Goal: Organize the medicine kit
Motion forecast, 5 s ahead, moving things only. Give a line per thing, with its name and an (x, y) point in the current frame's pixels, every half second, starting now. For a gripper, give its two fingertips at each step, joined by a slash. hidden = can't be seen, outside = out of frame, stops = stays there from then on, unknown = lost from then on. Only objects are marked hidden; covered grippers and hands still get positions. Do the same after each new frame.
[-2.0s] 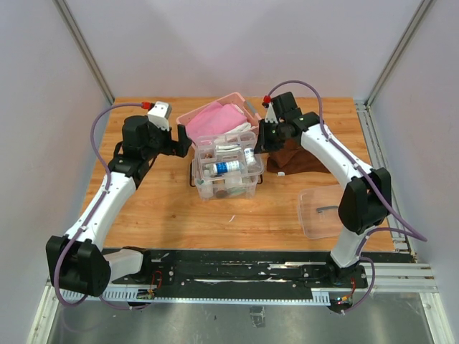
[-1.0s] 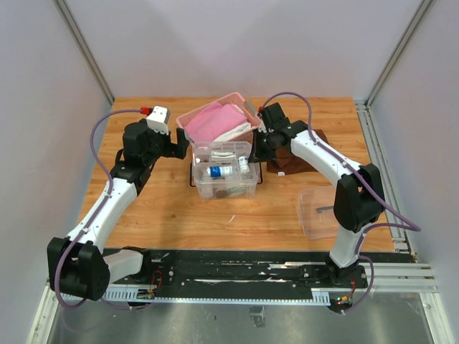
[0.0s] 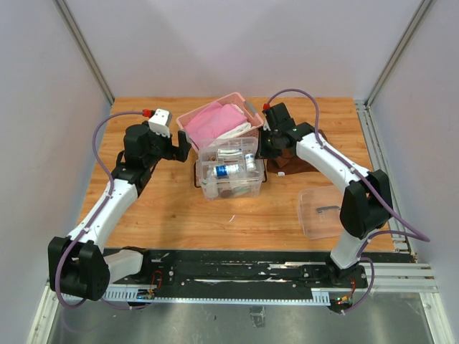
left gripper: (191, 145)/(182, 130) (193, 147)/(184, 132) (197, 148)/(187, 133) (200, 148)/(191, 136) (201, 148)/(196, 140) (203, 148)/(201, 144) (205, 147)/(202, 143) stops

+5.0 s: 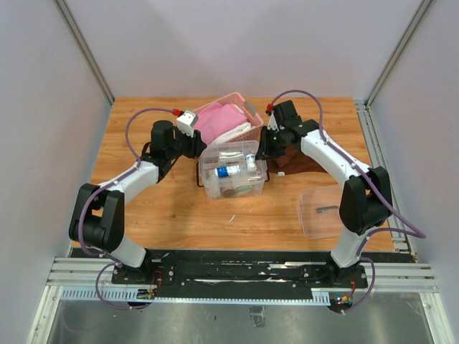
clear lid with dark handle: (331, 211) (331, 211) (331, 211) (331, 211) (331, 211) (331, 211) (331, 211) (331, 211) (332, 207) (334, 197) (327, 189)
left gripper: (207, 146)/(204, 143) (207, 144)/(203, 141) (206, 150)/(201, 145) (206, 158)/(200, 151) (205, 159)/(199, 152) (204, 161)/(198, 152) (204, 162)/(197, 153) (203, 162)/(196, 154) stops
right gripper: (255, 159)/(259, 160) (255, 159)/(260, 160) (257, 159)/(263, 159) (260, 160)/(267, 160) (261, 160)/(268, 161) (263, 160)/(270, 163) (264, 160)/(272, 164) (282, 189)/(292, 192) (296, 210)/(307, 212) (300, 204)/(307, 208) (298, 194)/(308, 201)

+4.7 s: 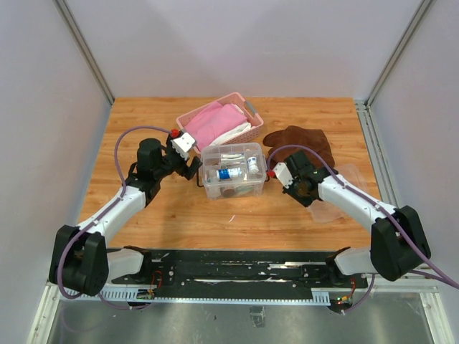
clear lid with dark handle: (335, 193) (322, 187) (309, 180) (310, 177) (314, 177) (315, 176) (319, 177) (309, 165) (294, 148) (261, 136) (237, 133)
left gripper: (202, 163)/(196, 156) (202, 164)/(195, 158) (201, 164)/(194, 159) (203, 166)/(196, 162) (204, 168)/(197, 163) (204, 168)/(197, 163) (204, 168)/(197, 163) (204, 166)/(197, 162) (206, 163)/(197, 160) (220, 154)/(208, 137) (230, 150)/(217, 126)
right gripper: (301, 202)/(308, 206) (296, 188)/(308, 197) (290, 174)/(308, 188) (274, 184)/(296, 201) (270, 186)/(292, 202) (274, 185)/(293, 200) (283, 188)/(301, 203) (285, 177)/(298, 188) (285, 159)/(291, 163) (265, 140)/(268, 143) (249, 131)/(251, 133)

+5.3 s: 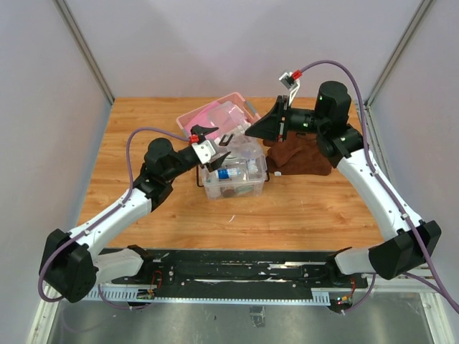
clear lid with dark handle: (230, 135) (231, 136) (228, 137) (221, 133) (219, 144) (218, 155) (220, 160) (225, 162) (231, 162) stops
left gripper: (231, 152)/(219, 128) (230, 143)/(224, 134) (228, 144)/(225, 141) (219, 142)/(217, 138) (217, 148)/(215, 144) (214, 153)/(213, 149) (217, 156)/(216, 152) (222, 158)/(221, 154) (228, 159)/(226, 155) (232, 162)/(231, 157) (233, 163)/(232, 159)
right gripper: (245, 133)/(246, 135) (243, 134)/(244, 136) (243, 135)/(242, 140) (252, 137)/(247, 148) (260, 144)/(261, 156) (268, 152)/(276, 164) (275, 149)/(284, 163) (281, 143)/(289, 159) (284, 142)/(292, 158) (284, 143)/(292, 159) (278, 147)/(283, 161)

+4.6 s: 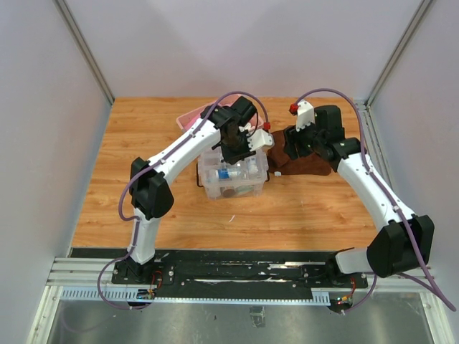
right gripper: (283, 143)/(292, 159) (277, 148)/(280, 162) (270, 152)/(269, 164) (264, 156)/(258, 166) (265, 156)/(260, 166) (275, 147)/(271, 153) (273, 152)/(279, 160) (273, 155)/(278, 161) (273, 157)/(277, 162) (265, 158)/(270, 165) (261, 161)/(269, 168)

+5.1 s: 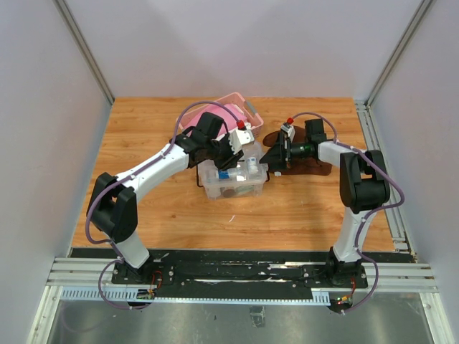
right gripper: (260, 161)/(268, 169) (258, 161)/(268, 169) (259, 160)/(267, 166) (256, 164)/(265, 164) (255, 166)/(265, 163) (257, 166)/(267, 164) (259, 164)/(270, 164) (259, 163)/(269, 162) (259, 162)/(268, 161) stops

